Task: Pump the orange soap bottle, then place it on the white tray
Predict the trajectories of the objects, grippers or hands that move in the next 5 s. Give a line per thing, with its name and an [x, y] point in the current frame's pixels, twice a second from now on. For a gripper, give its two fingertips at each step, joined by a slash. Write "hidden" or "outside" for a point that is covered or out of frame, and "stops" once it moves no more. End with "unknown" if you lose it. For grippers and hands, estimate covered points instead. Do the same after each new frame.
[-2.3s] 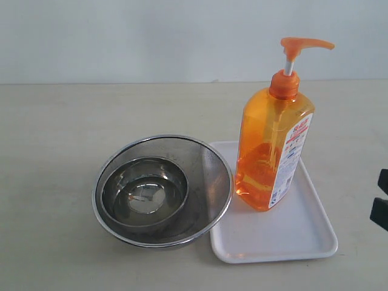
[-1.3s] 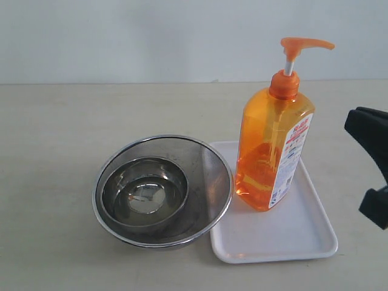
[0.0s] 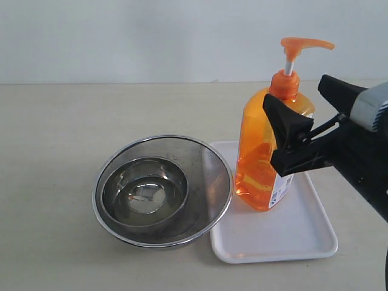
orange soap pump bottle: [273, 139] [273, 139] [273, 139] [271, 139] [269, 138] [276, 142] [286, 148] [285, 147] [283, 145] [280, 143] [279, 142]
robot's right gripper: [267, 98]/[319, 79] [260, 86]/[301, 75] [269, 88]/[293, 82] [265, 89]/[289, 81] [258, 87]/[283, 77] [275, 89]/[298, 74] [284, 96]/[302, 78] [265, 101]/[279, 84] [282, 95]/[292, 80] [278, 93]/[287, 79] [278, 92]/[287, 78]

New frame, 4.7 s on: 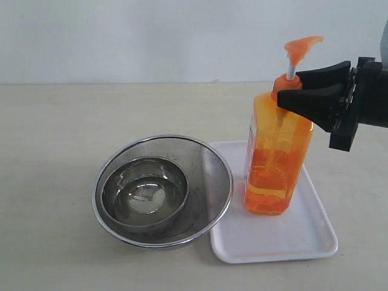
robot's right gripper: [277, 95]/[286, 80] [275, 94]/[288, 74] [276, 85]/[293, 62] [284, 74]/[300, 48] [302, 68]/[324, 56] [298, 47]/[310, 42] [275, 48]/[284, 44] [270, 72]/[277, 69] [279, 40]/[285, 52] [283, 44]/[294, 55] [353, 50]/[381, 57]

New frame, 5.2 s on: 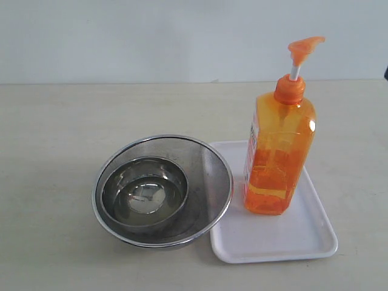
robot's right gripper: [387, 65]/outside [377, 103]/outside [381, 133]/outside [385, 115]/outside outside [370, 145]/outside [307, 148]/[360, 135] [273, 173]/[322, 153] [271, 199]/[319, 176] [271, 195]/[319, 174] [272, 181]/[321, 161]

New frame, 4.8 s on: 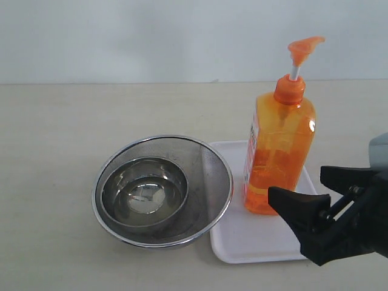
robot's right gripper: [271, 192]/[319, 172] [270, 170]/[320, 152] [270, 157]/[320, 139] [288, 163]/[340, 146] [273, 173]/[320, 163] [272, 169]/[319, 156] [251, 198]/[297, 176] [265, 187]/[312, 166] [264, 179]/[313, 157] [246, 175]/[294, 159] [250, 153]/[301, 144]

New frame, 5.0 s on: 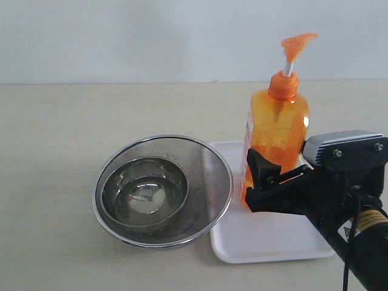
robot's right gripper: [250, 153]/[301, 144] [237, 155]/[301, 144] [231, 143]/[295, 138] [250, 140]/[292, 136] [242, 142]/[284, 133] [234, 145]/[295, 133] [252, 137]/[321, 122] [267, 144]/[333, 127] [289, 163]/[290, 162] [286, 172]/[287, 172] [287, 168]/[288, 168]

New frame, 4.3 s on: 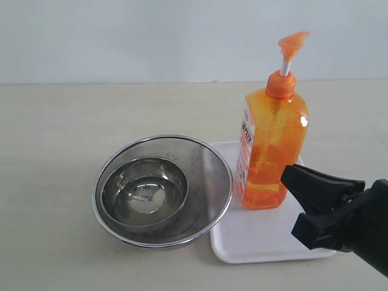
robot's right gripper: [287, 171]/[288, 170] [286, 173]/[287, 173] [289, 165]/[290, 165] [350, 178]/[351, 178] outside outside outside outside outside outside outside

